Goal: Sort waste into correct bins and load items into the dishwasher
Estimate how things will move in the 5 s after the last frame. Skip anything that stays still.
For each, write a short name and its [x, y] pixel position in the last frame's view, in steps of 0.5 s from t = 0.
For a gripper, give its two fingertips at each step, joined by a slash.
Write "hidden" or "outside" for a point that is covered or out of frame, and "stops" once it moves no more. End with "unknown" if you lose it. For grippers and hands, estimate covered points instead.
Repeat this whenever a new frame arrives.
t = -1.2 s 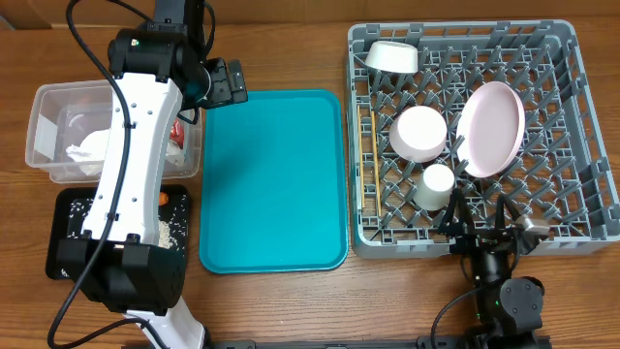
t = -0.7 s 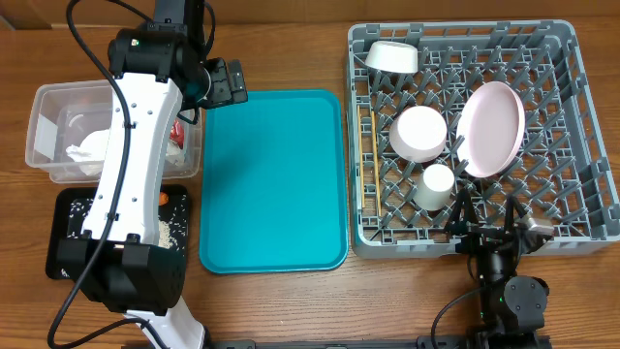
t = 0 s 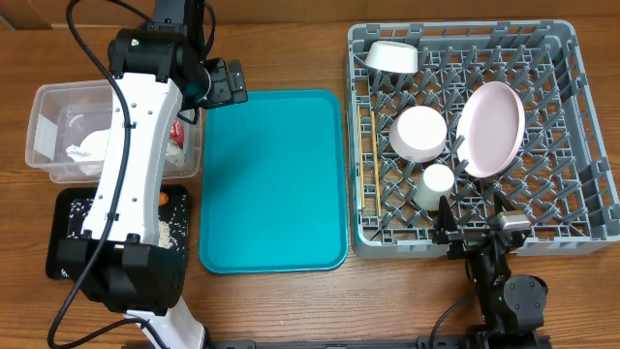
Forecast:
robot's left gripper: [187, 105]/[238, 92] [187, 105]/[238, 92] [187, 105]/[238, 92] [184, 105]/[234, 92] [151, 97]/[211, 80] [120, 183]/[186, 166] [169, 212]/[220, 200] [183, 207]/[228, 199] [185, 212]/[229, 206] [177, 206]/[228, 206] [169, 204]/[222, 205]

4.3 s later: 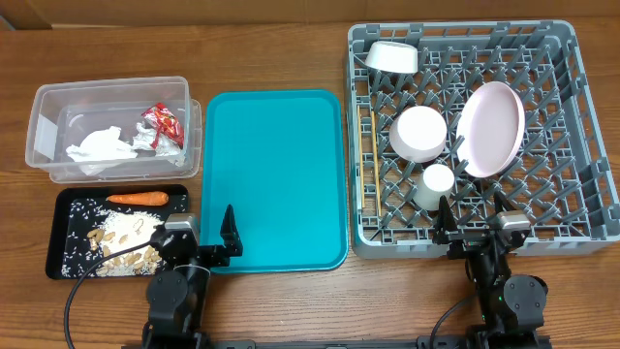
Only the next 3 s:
robot's left gripper: [181, 209]/[229, 207] [174, 204]/[227, 206] [168, 205]/[221, 205] stops

